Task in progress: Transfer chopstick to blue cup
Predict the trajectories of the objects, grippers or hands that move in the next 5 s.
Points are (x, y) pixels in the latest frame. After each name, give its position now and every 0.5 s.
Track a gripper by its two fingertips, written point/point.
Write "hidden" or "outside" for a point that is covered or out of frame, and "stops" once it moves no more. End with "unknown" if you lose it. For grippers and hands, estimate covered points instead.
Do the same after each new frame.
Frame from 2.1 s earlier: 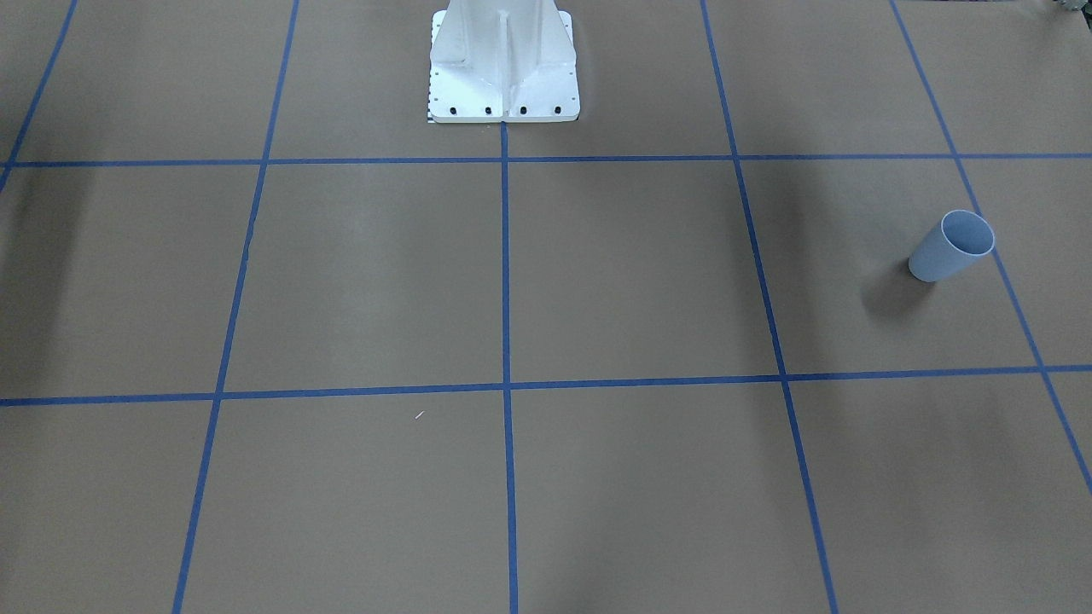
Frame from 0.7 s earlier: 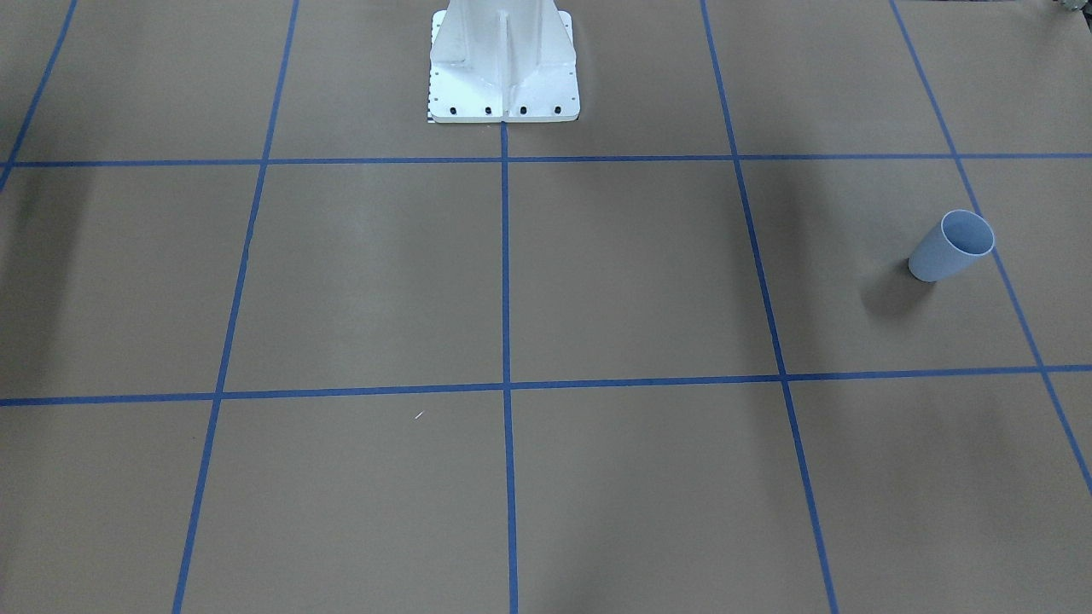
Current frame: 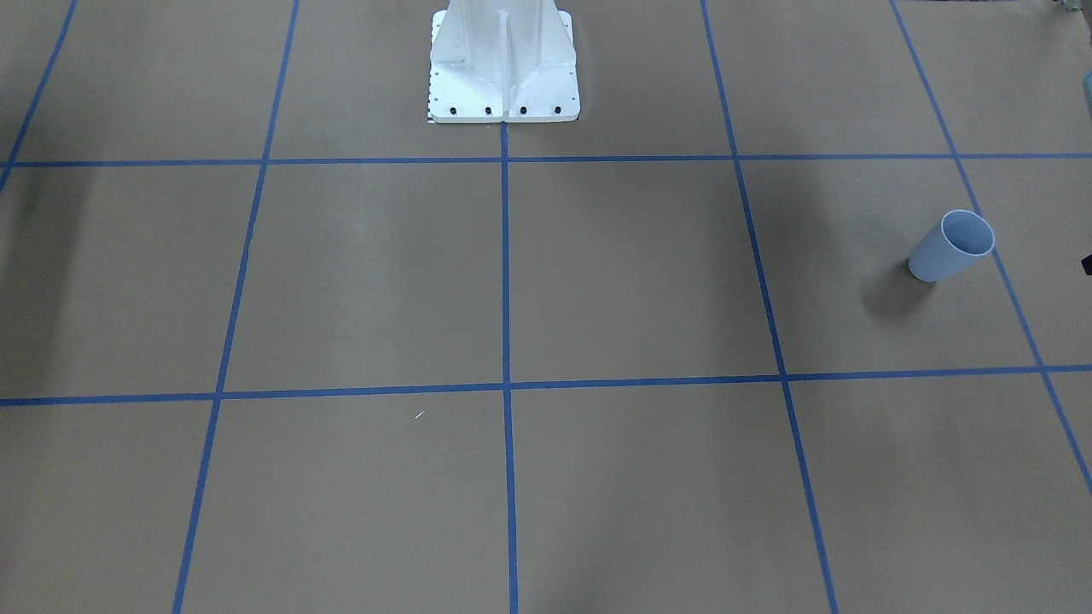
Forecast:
blue cup: (950, 246) (950, 246) (950, 246) (950, 246) (943, 249) (879, 280) (814, 311) (662, 302) (551, 291) (529, 299) (508, 307)
robot's left gripper: outside/(1085, 270) outside/(1037, 248) (1038, 247)/(986, 243) (1014, 247)/(964, 242) (990, 249)/(965, 247) (957, 251)/(955, 250) (899, 310)/(896, 310) (677, 299)/(674, 300) (542, 274)/(540, 275) (533, 292)/(530, 293) (534, 296)/(530, 297)

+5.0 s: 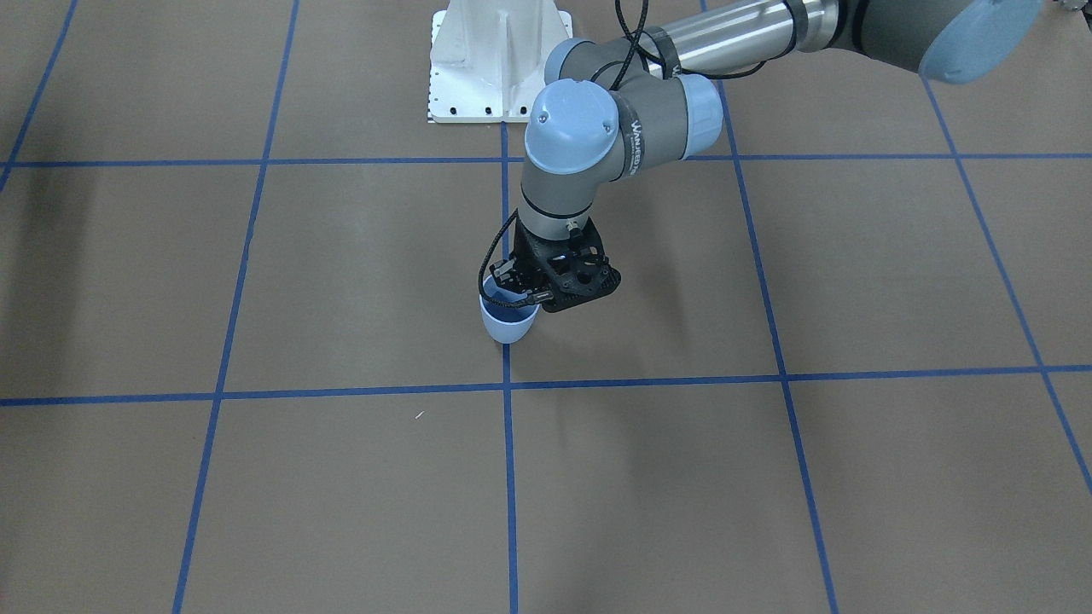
robot's left gripper: (533, 296)/(530, 297) (551, 289)/(510, 301) (580, 283)/(516, 295) (602, 291)/(536, 303) (621, 294)/(556, 306) (632, 294)/(566, 306) stops

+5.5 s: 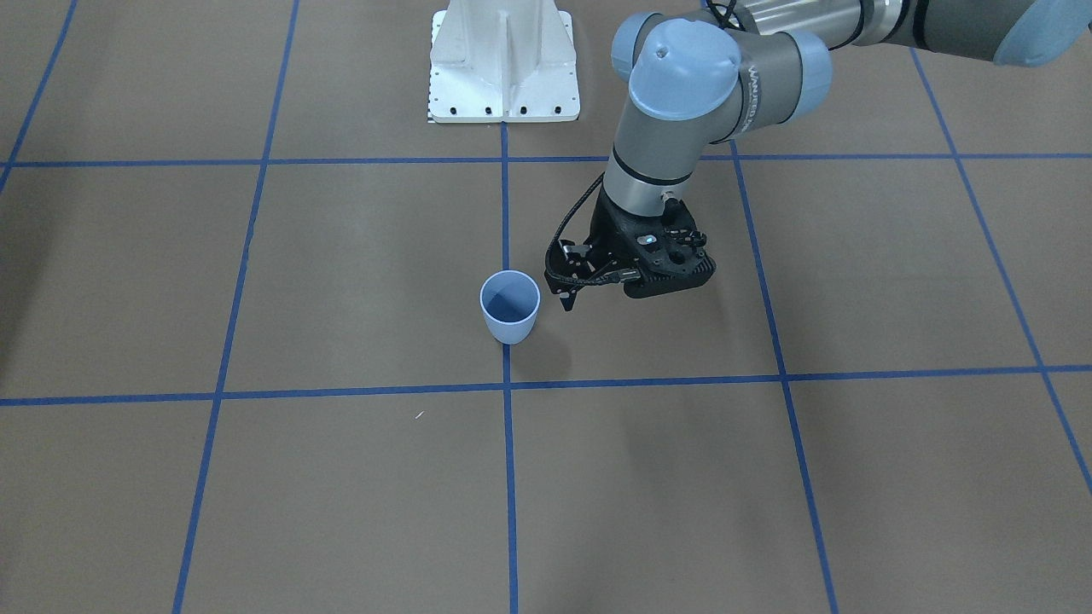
pink chopstick: hidden hidden hidden hidden (34, 373) (221, 313) (342, 281) (426, 264) (489, 258) (488, 290) (486, 312)
robot's left gripper: (631, 293)/(566, 305) (632, 294)/(568, 306) (635, 295)/(571, 307) (697, 309)/(629, 319) (940, 342)/(865, 341) outside/(1075, 359) outside stops
robot's right gripper: outside outside outside outside outside (188, 292)/(179, 293) (407, 233)/(398, 235) (476, 230)/(468, 232) (488, 238)/(480, 240) (507, 232)/(446, 244) (368, 270)/(281, 282)

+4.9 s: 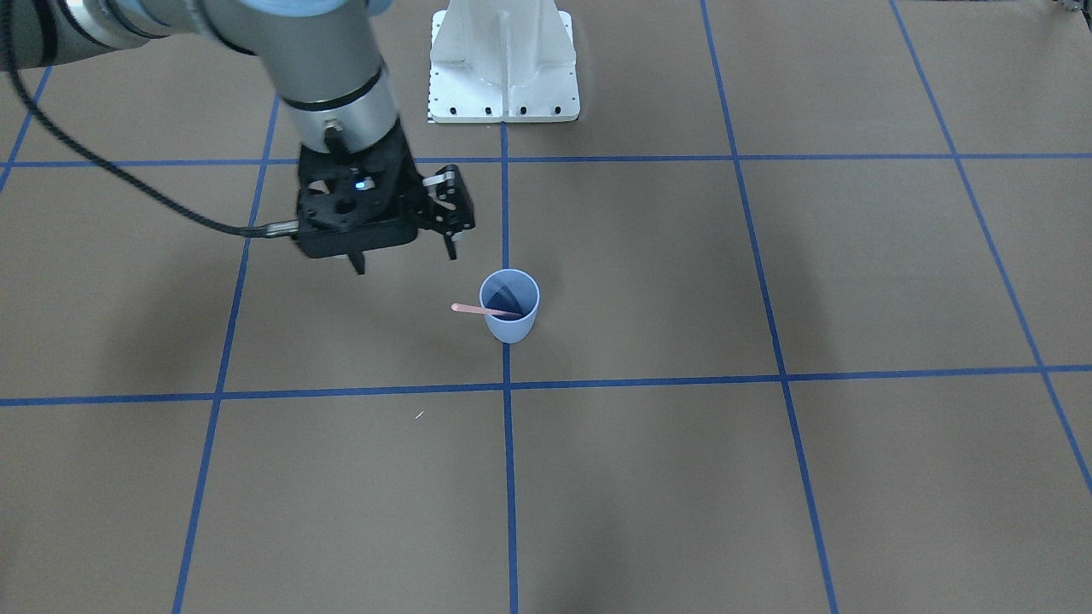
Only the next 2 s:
robot's right gripper: (446, 252)/(363, 265) (120, 293)/(25, 304) outside outside outside

